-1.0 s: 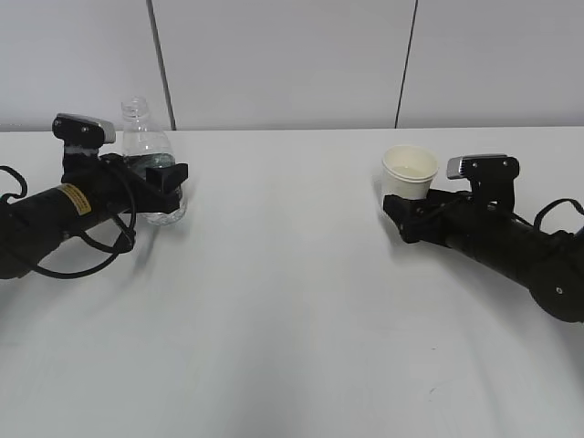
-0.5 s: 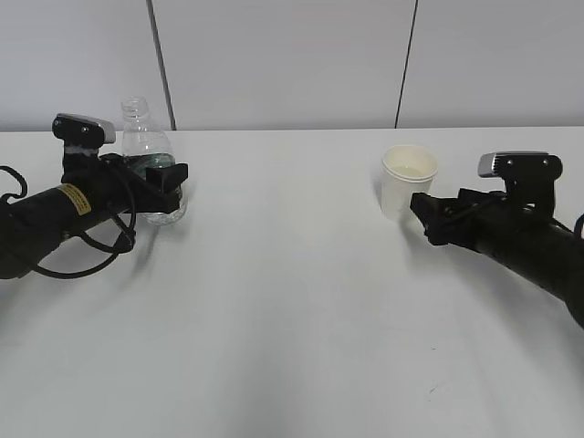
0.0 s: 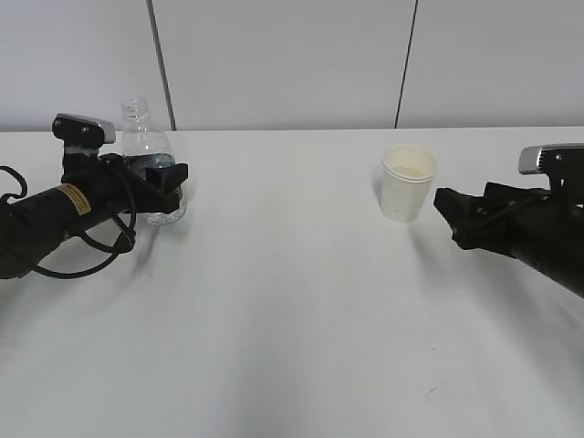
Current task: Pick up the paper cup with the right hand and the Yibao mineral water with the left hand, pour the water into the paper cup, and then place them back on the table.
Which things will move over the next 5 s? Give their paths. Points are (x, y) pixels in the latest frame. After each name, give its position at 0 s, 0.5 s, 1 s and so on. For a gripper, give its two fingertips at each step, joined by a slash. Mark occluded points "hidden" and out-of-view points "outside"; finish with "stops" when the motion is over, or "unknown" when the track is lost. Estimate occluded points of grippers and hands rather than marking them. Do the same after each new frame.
robot's left gripper: (163, 164)/(183, 170) (159, 161)/(187, 170) (146, 125)/(177, 135) (122, 79)/(157, 89) (61, 33)/(103, 35) (15, 17)/(63, 16) outside/(46, 66) outside/(15, 127) outside/(37, 130) outside/(16, 122) outside
robot's right gripper: (441, 198)/(485, 194) (444, 191)/(488, 185) (455, 174)/(501, 166) (469, 141)/(518, 132) (490, 59)/(543, 55) outside (559, 38)/outside outside outside outside outside

